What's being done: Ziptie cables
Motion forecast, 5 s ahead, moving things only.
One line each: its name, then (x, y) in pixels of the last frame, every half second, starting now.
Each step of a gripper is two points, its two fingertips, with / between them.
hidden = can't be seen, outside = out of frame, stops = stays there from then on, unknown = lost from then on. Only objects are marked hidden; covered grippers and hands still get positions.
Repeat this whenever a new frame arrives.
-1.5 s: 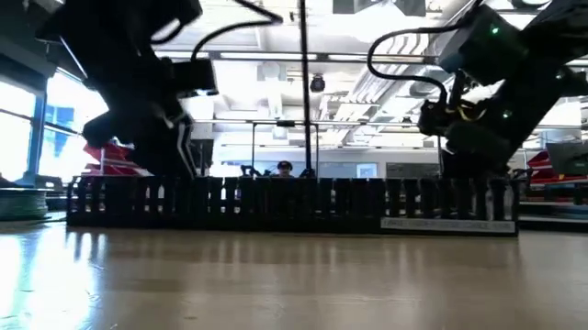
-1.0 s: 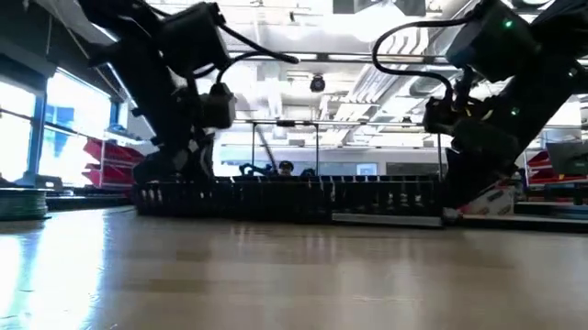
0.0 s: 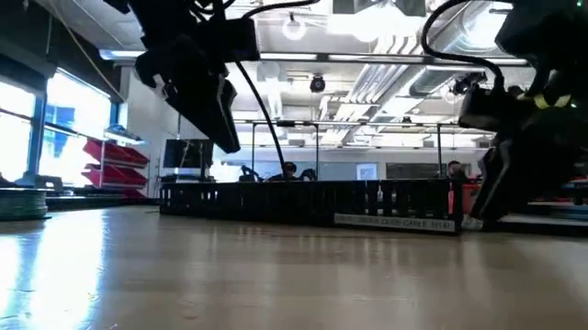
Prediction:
long black tray cover: (537, 225) (537, 225) (537, 225) (537, 225) (537, 225) (537, 225) (536, 214) (526, 161) (516, 109) (511, 78) (516, 92)
long black zip tie: (260, 103) (259, 101) (258, 99) (258, 99) (258, 99) (258, 99) (264, 101) (296, 112) (327, 123) (356, 139) (340, 129)
left gripper: (229, 153)/(239, 149) (227, 151)/(236, 147) (225, 148)/(234, 144) (225, 148)/(234, 144) (226, 148)/(235, 143) (228, 147)/(237, 142) (243, 146)/(252, 141) (308, 145)/(317, 139) (373, 145)/(383, 138) (428, 178)/(440, 165) (421, 209)/(436, 194)
right gripper: (470, 218)/(487, 224) (466, 214)/(479, 220) (461, 210)/(471, 217) (459, 209)/(468, 216) (458, 207)/(467, 214) (460, 211)/(476, 220) (466, 204)/(487, 218) (478, 153)/(496, 168) (490, 102)/(505, 119) (498, 73)/(511, 92) (508, 84)/(521, 104)

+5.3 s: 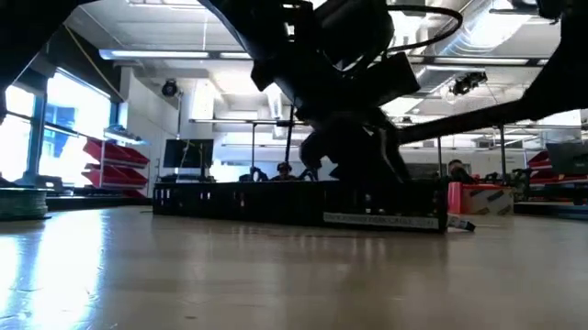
black slotted cable tray: (287, 203) (236, 202) (230, 202) (244, 202) (243, 201) (226, 201) (206, 201) (196, 202) stops
long black tray cover: (519, 112) (505, 124) (501, 119) (505, 115) (509, 96) (521, 117) (506, 121) (501, 125) (497, 113) (493, 125) (492, 150)
long black zip tie: (292, 108) (243, 96) (201, 87) (215, 92) (215, 91) (192, 96) (167, 88) (154, 85) (156, 85) (152, 87) (148, 88)
black cable with white tag: (345, 214) (285, 213) (278, 213) (296, 213) (293, 212) (271, 211) (253, 212) (244, 213) stops
left gripper: (400, 211)/(415, 198) (336, 213)/(353, 206) (329, 213)/(347, 206) (362, 213)/(377, 205) (380, 220)/(387, 210) (348, 221)/(357, 213) (334, 222)/(342, 213) (325, 218)/(334, 207) (308, 224)/(322, 210) (301, 228)/(317, 211) (300, 228)/(316, 212)
right gripper: (519, 101)/(533, 121) (551, 101)/(561, 126) (544, 99)/(554, 124) (541, 99)/(551, 124) (538, 76)/(549, 94) (568, 86)/(579, 103) outside outside outside outside outside

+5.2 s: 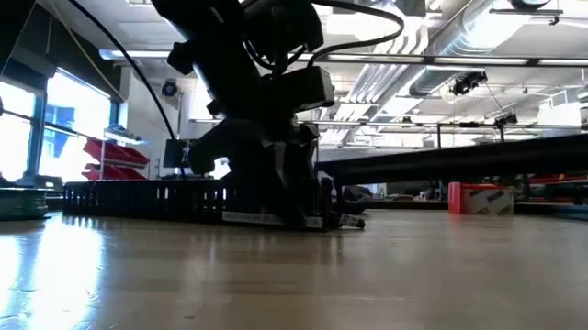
long black tray cover: (492, 159) (492, 180) (493, 180) (505, 183) (523, 225) (520, 225) (513, 225) (505, 225) (505, 225) (505, 225) (507, 205)
long black zip tie: (148, 88) (148, 87) (148, 85) (150, 83) (151, 83) (148, 82) (141, 85) (134, 90) (141, 88) (142, 89) (144, 91)
black cable with white tag: (246, 214) (245, 214) (245, 212) (253, 207) (257, 206) (252, 208) (249, 210) (247, 212) (247, 212) (243, 213) (249, 212)
left gripper: (300, 228)/(316, 212) (298, 228)/(315, 212) (302, 227)/(318, 210) (315, 220)/(328, 205) (318, 219)/(331, 204) (315, 221)/(328, 206) (305, 224)/(321, 209) (294, 228)/(312, 212) stops
right gripper: outside outside outside outside outside (569, 220)/(579, 236) outside outside (559, 185)/(581, 204) (536, 220)/(549, 234) (548, 197)/(561, 211)

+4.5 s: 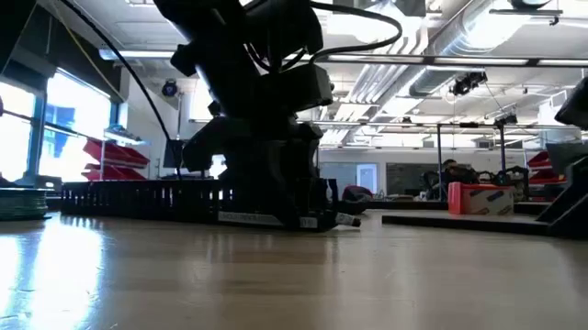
black slotted cable tray: (192, 203) (200, 202) (207, 202) (215, 202) (215, 202) (217, 202) (214, 202) stops
long black tray cover: (505, 225) (507, 205) (508, 185) (510, 164) (510, 163) (512, 161) (512, 162) (511, 162) (509, 162) (501, 160) (482, 158)
long black zip tie: (142, 89) (144, 91) (145, 94) (147, 96) (162, 88) (168, 88) (164, 89) stops
black cable with white tag: (243, 213) (249, 212) (255, 212) (261, 212) (261, 214) (264, 214) (261, 214) stops
left gripper: (294, 229)/(312, 213) (296, 229)/(317, 213) (298, 229)/(321, 213) (300, 229)/(325, 213) (303, 232)/(329, 214) (338, 225)/(349, 213) (327, 222)/(343, 211) (319, 220)/(340, 209) (325, 220)/(345, 208) (327, 219)/(346, 208) (331, 218)/(347, 207)
right gripper: (536, 220)/(549, 234) (548, 197)/(561, 211) (560, 175)/(573, 189) (571, 152)/(584, 167) (571, 151)/(584, 166) outside outside outside outside outside (526, 148)/(533, 165)

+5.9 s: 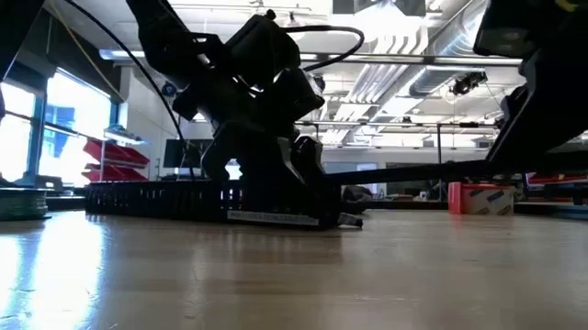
black slotted cable tray: (205, 202) (205, 202) (201, 202) (203, 202) (207, 202) (211, 203) (223, 204) stops
long black tray cover: (469, 171) (469, 171) (461, 171) (454, 172) (448, 174) (441, 176) (432, 176) (430, 177) (428, 179) (427, 180) (425, 183)
long black zip tie: (158, 89) (155, 89) (152, 89) (157, 88) (165, 86) (172, 84) (192, 85) (181, 86) (170, 87) (166, 87) (173, 85)
black cable with white tag: (251, 213) (251, 213) (249, 213) (253, 214) (259, 214) (265, 214) (280, 214) stops
left gripper: (320, 218)/(336, 207) (292, 225)/(316, 210) (276, 226)/(295, 211) (263, 226)/(284, 210) (250, 225)/(275, 210) (237, 224)/(266, 209) (272, 225)/(283, 211) (257, 225)/(268, 211) (242, 225)/(253, 211) (234, 225)/(247, 211) (235, 224)/(254, 211)
right gripper: (484, 162)/(493, 175) (487, 163)/(496, 176) (489, 161)/(498, 175) (484, 163)/(492, 176) (477, 165)/(486, 178) (470, 168)/(479, 180) (454, 168)/(462, 181) (452, 170)/(460, 183) (450, 173)/(457, 186) (448, 175)/(455, 189) (445, 178)/(453, 190)

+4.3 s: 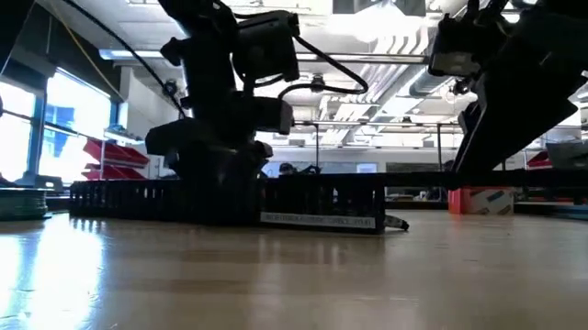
black slotted cable tray: (220, 204) (219, 204) (220, 204) (226, 202) (225, 199) (219, 198) (210, 200) (197, 202) (190, 203) (167, 201) (142, 200)
long black tray cover: (427, 180) (426, 182) (425, 183) (427, 183) (425, 180) (418, 173) (409, 175) (404, 180) (404, 182) (399, 180) (392, 178)
long black zip tie: (164, 88) (170, 86) (176, 84) (182, 82) (185, 80) (176, 79) (158, 89) (148, 91) (146, 88) (126, 95) (105, 104)
black cable with white tag: (279, 215) (279, 215) (281, 215) (287, 215) (287, 212) (280, 209) (265, 210) (248, 213) (243, 214) (219, 212) (196, 211)
left gripper: (233, 225)/(244, 211) (234, 224)/(252, 211) (240, 224)/(260, 211) (259, 225)/(271, 210) (267, 221)/(278, 206) (284, 216)/(293, 202) (267, 215)/(279, 202) (251, 217)/(264, 204) (251, 217)/(264, 204) (258, 223)/(275, 208) (264, 222)/(283, 208)
right gripper: (449, 174)/(456, 188) (446, 177)/(454, 189) (445, 179)/(453, 191) (448, 180)/(456, 192) (443, 176)/(452, 189) (433, 168)/(443, 180) (424, 168)/(434, 175) (441, 145)/(450, 149) outside outside outside

